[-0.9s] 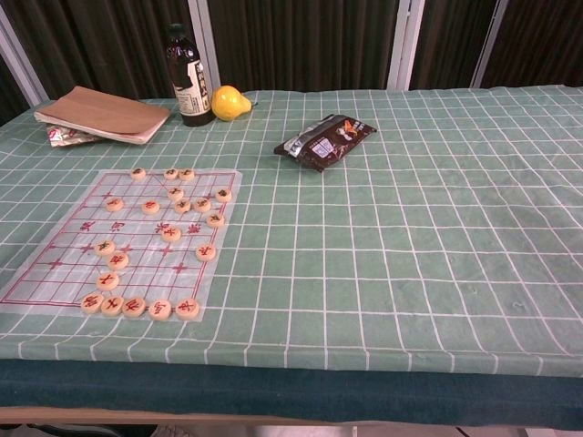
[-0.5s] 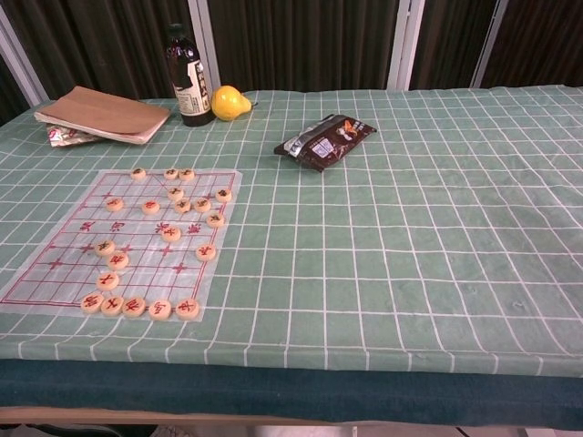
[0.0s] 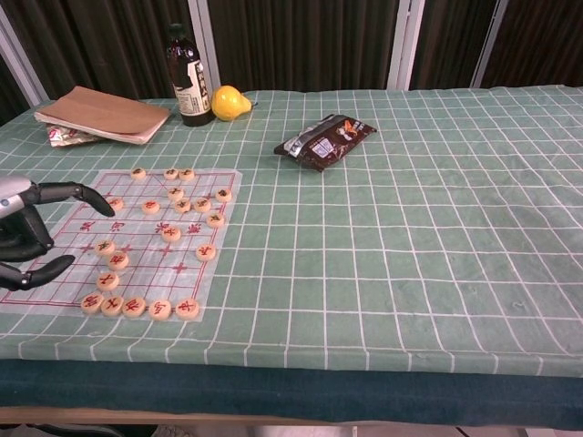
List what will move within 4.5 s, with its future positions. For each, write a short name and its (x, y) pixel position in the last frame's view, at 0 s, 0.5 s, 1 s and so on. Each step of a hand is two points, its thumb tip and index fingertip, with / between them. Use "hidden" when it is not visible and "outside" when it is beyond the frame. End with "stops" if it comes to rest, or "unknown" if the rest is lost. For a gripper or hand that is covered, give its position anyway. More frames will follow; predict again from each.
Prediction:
round wooden xiangqi piece with red character: (188, 309) (188, 309) (188, 309) (187, 310) (184, 313) (184, 305) (192, 277) (197, 273) (195, 283) (197, 289)
silver and black robot hand: (73, 259)/(112, 214) (166, 313)/(193, 279) (169, 326)/(195, 292) (175, 328)/(194, 301) (177, 327)/(192, 304) (179, 318)/(192, 296) (187, 291)/(200, 269) (192, 287)/(204, 265) (189, 293)/(203, 271) (191, 287)/(210, 259)

